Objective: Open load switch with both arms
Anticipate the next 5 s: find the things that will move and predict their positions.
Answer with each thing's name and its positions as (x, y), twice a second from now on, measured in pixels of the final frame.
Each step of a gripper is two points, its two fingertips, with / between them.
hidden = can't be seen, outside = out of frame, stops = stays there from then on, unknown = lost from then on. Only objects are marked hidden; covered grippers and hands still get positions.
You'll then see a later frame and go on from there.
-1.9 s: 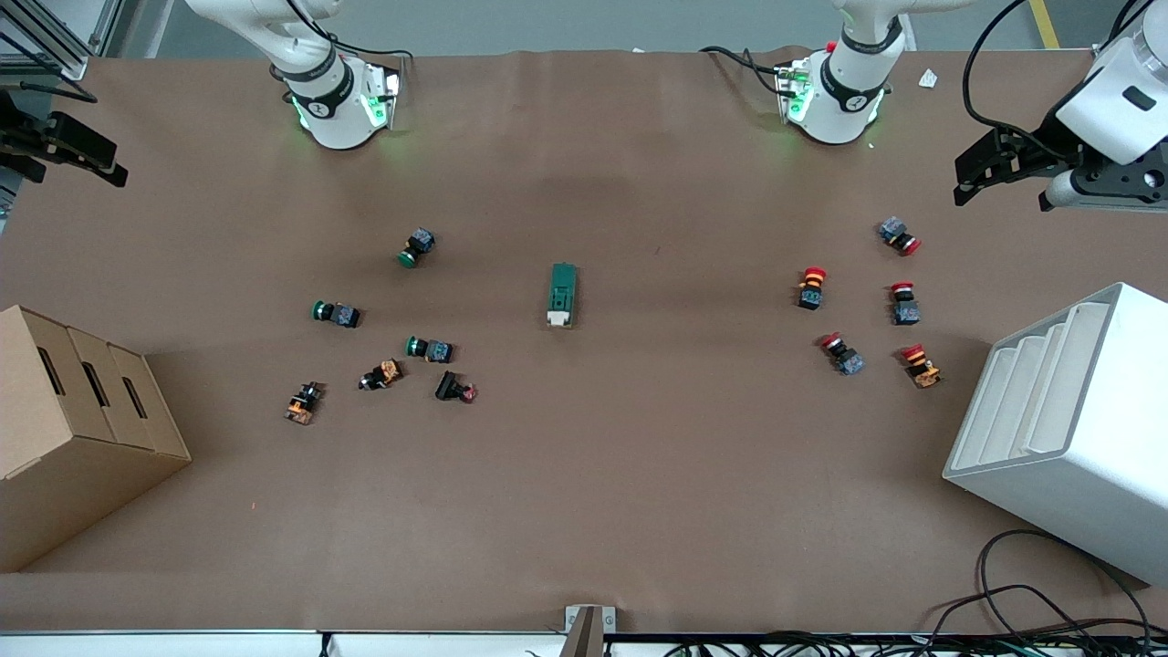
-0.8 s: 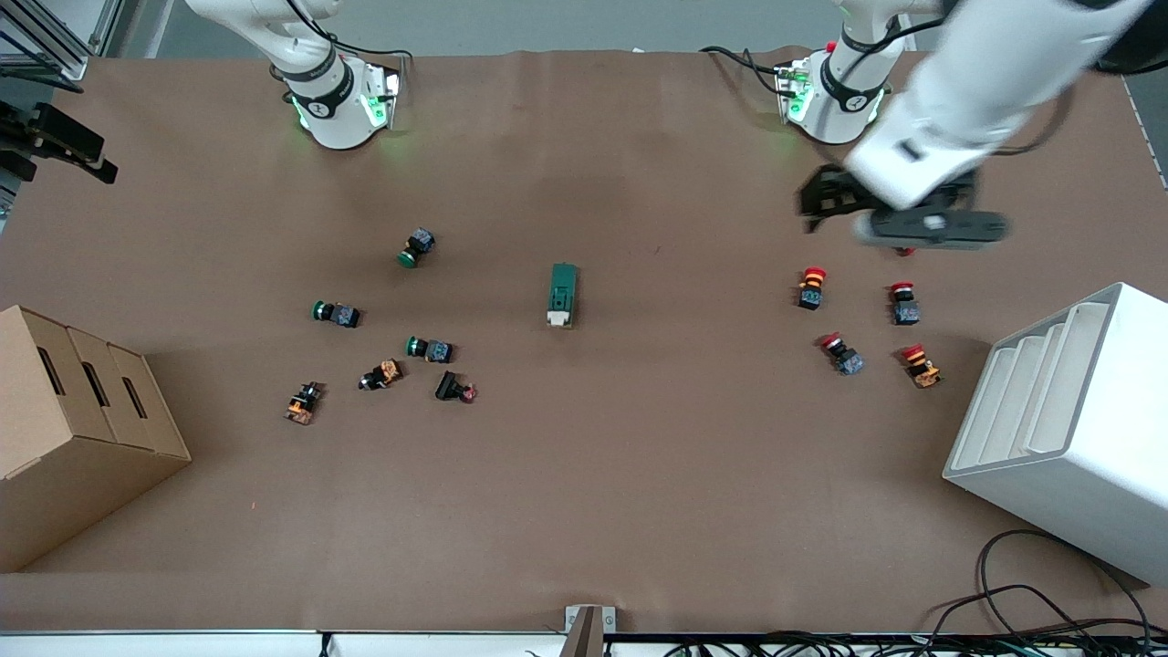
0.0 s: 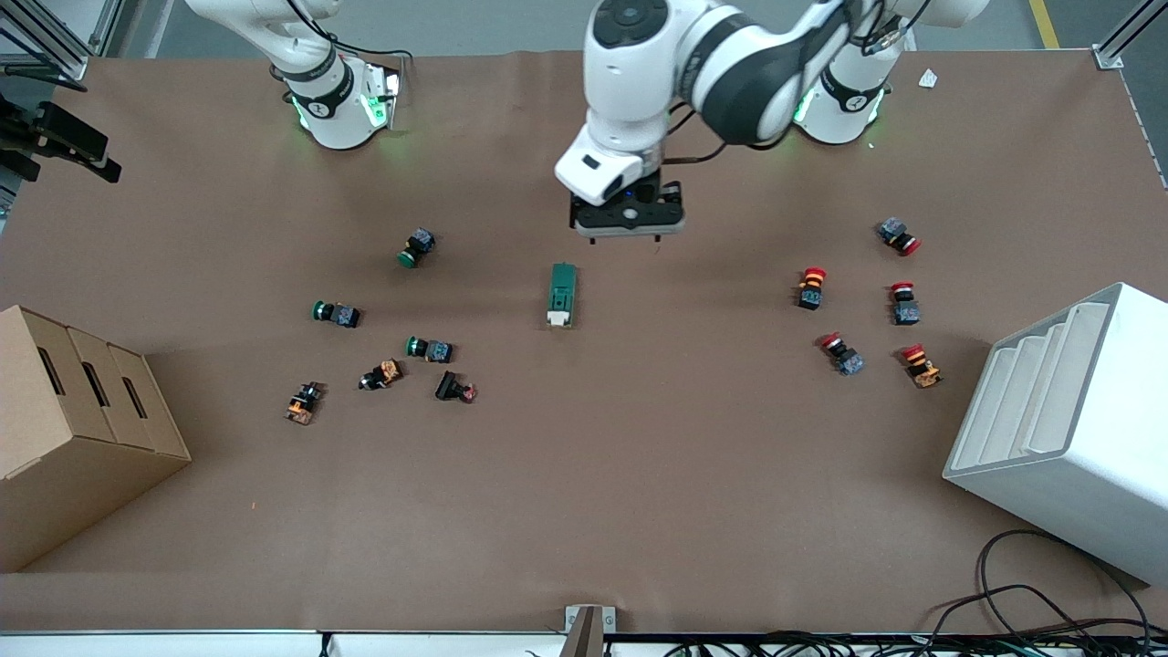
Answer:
robot's left gripper: (593, 239)/(653, 237) (552, 231)/(602, 226) (536, 251)/(582, 246) (536, 259)/(580, 259) (539, 264)/(583, 266) (547, 271)/(591, 272) stops
robot's right gripper: (40, 175)/(116, 175) (41, 175)/(117, 175) (42, 175)/(119, 176) (46, 176)/(122, 176) (47, 176)/(123, 175) (52, 186)/(128, 185) (91, 229)/(162, 232) (268, 247)/(327, 273) (441, 273)/(479, 312) (515, 283)/(540, 325) (535, 286)/(556, 327)

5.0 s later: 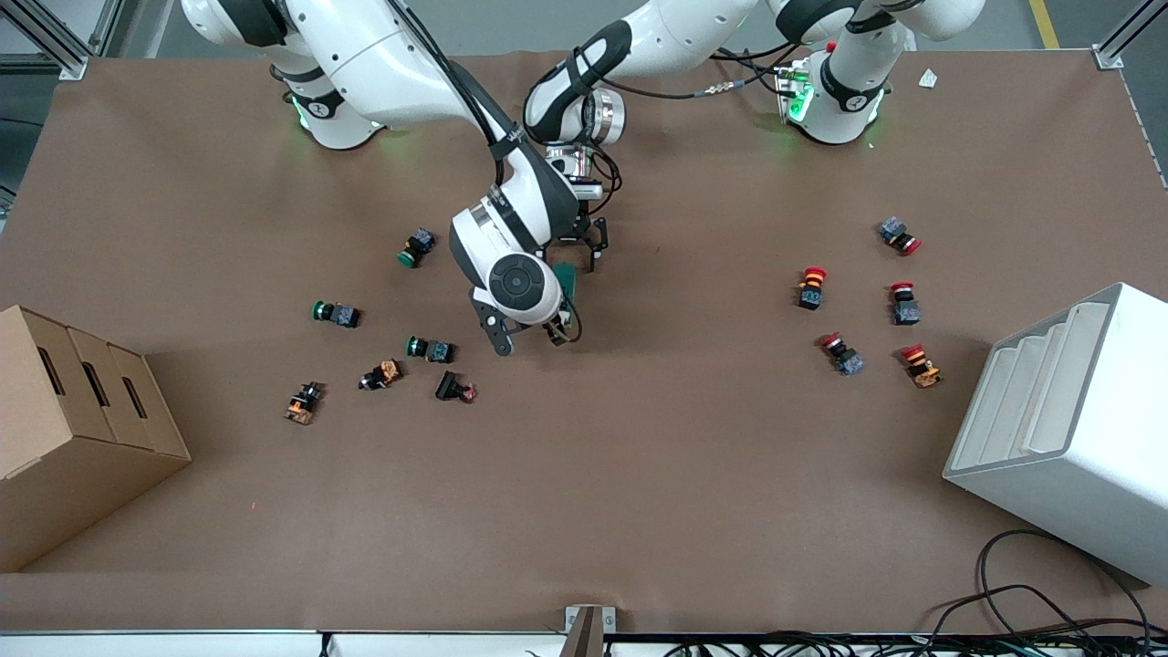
robot's left gripper: (546, 272)/(591, 273) (544, 273)/(588, 274) (543, 274)/(588, 274) (544, 274)/(588, 275) (544, 274)/(588, 275) (543, 275)/(588, 275) (545, 275)/(590, 272) (535, 271)/(581, 263) (537, 265)/(589, 248) (612, 290)/(675, 271) (743, 312)/(817, 296)
robot's right gripper: (535, 286)/(556, 327) (534, 278)/(555, 321) (532, 250)/(555, 292) (539, 232)/(563, 273) (538, 224)/(562, 263) (522, 234)/(551, 275) (390, 292)/(438, 320) (224, 323)/(282, 331) (141, 300)/(206, 302) (112, 280)/(179, 284) (96, 265)/(165, 268)

